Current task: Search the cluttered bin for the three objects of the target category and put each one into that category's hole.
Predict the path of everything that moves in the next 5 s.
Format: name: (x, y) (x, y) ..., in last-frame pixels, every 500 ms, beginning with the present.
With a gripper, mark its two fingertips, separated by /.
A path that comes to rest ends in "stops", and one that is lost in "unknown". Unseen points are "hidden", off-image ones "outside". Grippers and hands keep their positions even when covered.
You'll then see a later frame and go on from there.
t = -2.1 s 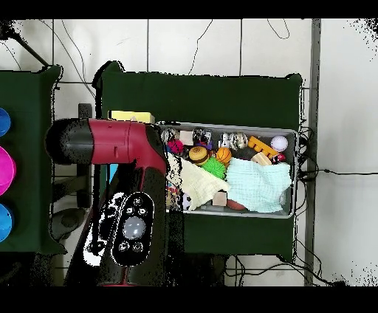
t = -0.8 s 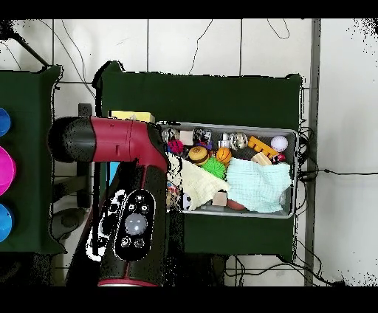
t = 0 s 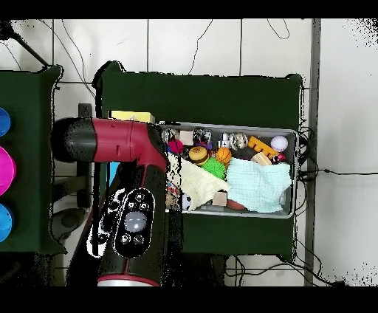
gripper: (122, 129)/(122, 129) (121, 131)/(121, 131) (117, 133)/(117, 133) (118, 133)/(118, 133) (127, 129)/(127, 129) (136, 124)/(136, 124) (137, 121)/(137, 121) (137, 122)/(137, 122) (131, 120)/(144, 123) (131, 119)/(144, 122) (137, 120)/(137, 120)

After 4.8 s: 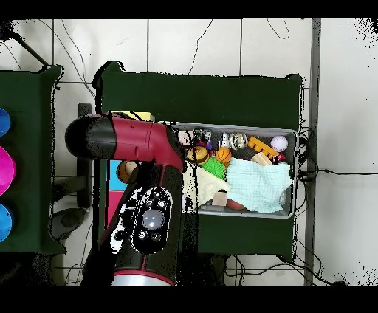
gripper: (137, 120)/(137, 120) (137, 120)/(137, 120) (137, 122)/(137, 122) (140, 123)/(140, 123) (139, 125)/(139, 125) (132, 125)/(132, 125) (132, 125)/(132, 125) (137, 123)/(137, 123) (138, 124)/(138, 124) (135, 125)/(135, 125) (133, 132)/(133, 132)

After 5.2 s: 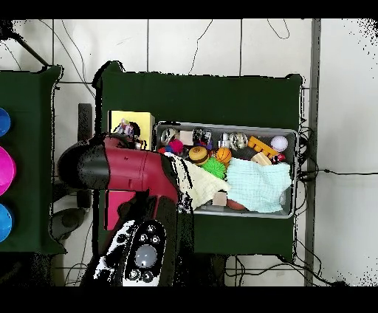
gripper: (134, 137)/(134, 137) (135, 143)/(135, 143) (133, 144)/(133, 144) (129, 146)/(129, 146) (131, 149)/(131, 149) (131, 147)/(131, 147) (130, 141)/(130, 141) (131, 138)/(131, 138) stops

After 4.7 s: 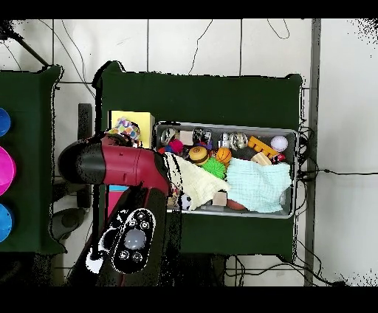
gripper: (132, 138)/(132, 138) (133, 137)/(133, 137) (135, 134)/(135, 134) (136, 135)/(136, 135) (136, 135)/(136, 135) (136, 135)/(136, 135) (135, 135)/(135, 135) (121, 136)/(121, 136) (115, 131)/(115, 131) (123, 130)/(123, 130) (133, 130)/(133, 130)

